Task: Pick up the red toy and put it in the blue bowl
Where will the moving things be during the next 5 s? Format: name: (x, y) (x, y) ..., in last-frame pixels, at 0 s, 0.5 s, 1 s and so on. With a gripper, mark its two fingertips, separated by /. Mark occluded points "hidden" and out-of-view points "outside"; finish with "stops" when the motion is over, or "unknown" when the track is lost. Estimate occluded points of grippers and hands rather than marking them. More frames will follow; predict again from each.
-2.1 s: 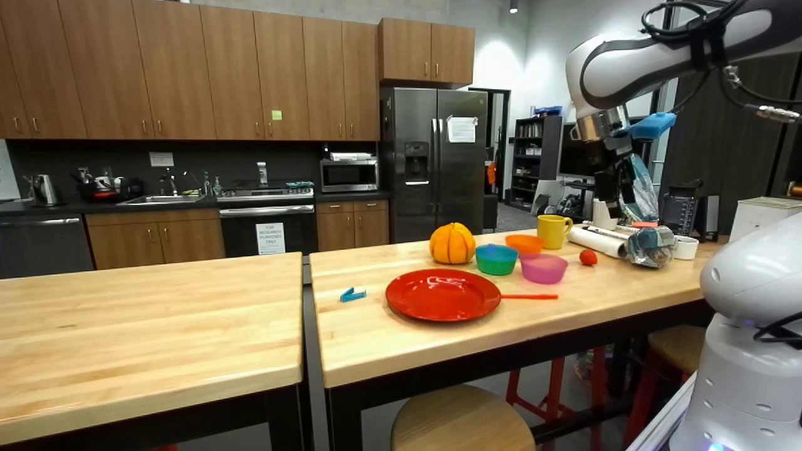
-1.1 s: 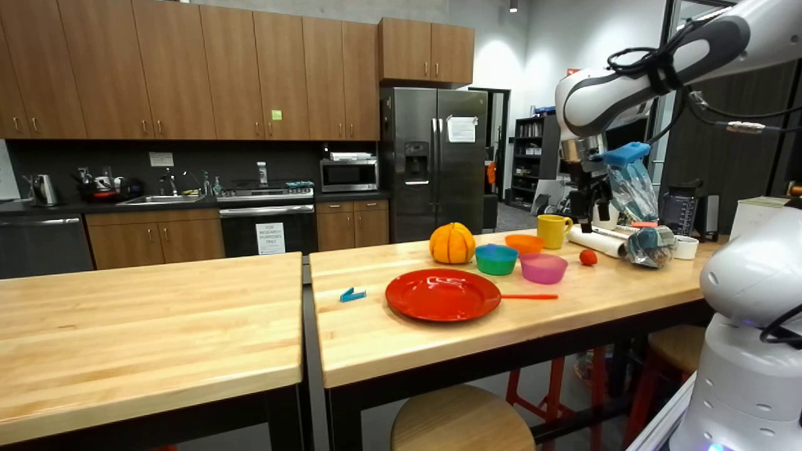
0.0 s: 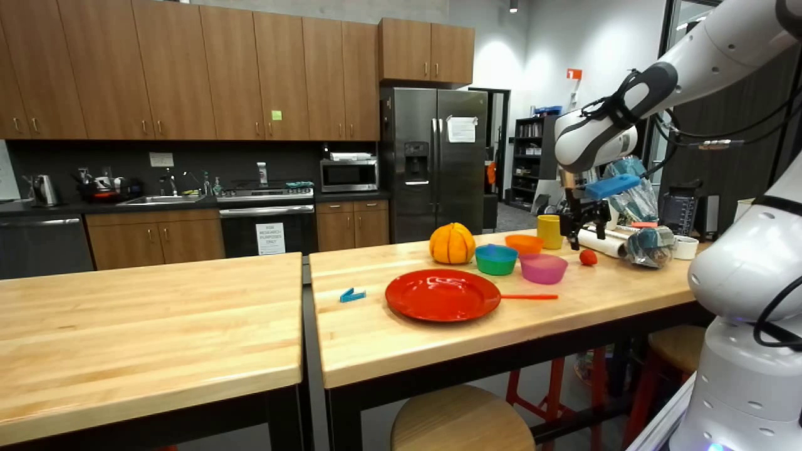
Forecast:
gripper: (601, 240)/(577, 250) (600, 242)/(576, 252) (600, 242)/(576, 252) (599, 245)/(574, 255) (607, 244)/(580, 255) (606, 251)/(583, 261) (602, 261)/(593, 264) (599, 263)/(595, 264) (603, 256)/(585, 263) (602, 253)/(575, 262) (592, 260)/(577, 264)

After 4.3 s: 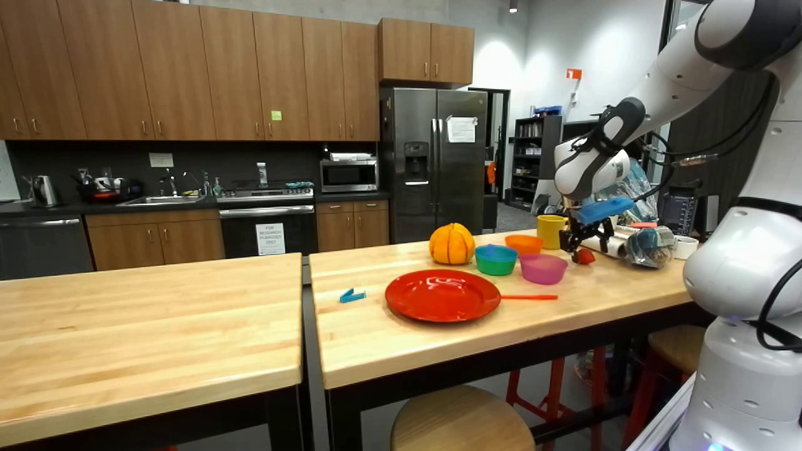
red toy strawberry: (584, 257) (582, 257) (577, 252) (573, 247) (561, 243) (548, 239) (532, 238) (522, 240) (517, 244) (511, 248) (503, 254)
gripper: (604, 252)/(578, 262) (595, 259)/(576, 264) (590, 258)/(576, 263) (583, 250)/(568, 255) (575, 243)/(561, 246) (555, 242)/(542, 245) (539, 241)/(526, 244) (528, 243)/(516, 246) (525, 249)/(513, 253) (516, 252)/(504, 256) (512, 251)/(498, 256)

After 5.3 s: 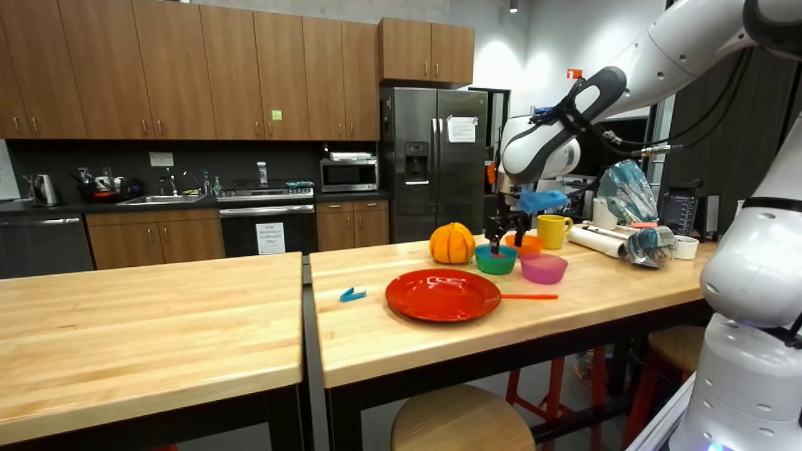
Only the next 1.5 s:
gripper: (516, 247)/(496, 254) (528, 248)/(505, 255) (544, 247)/(521, 253) (554, 249)/(531, 254)

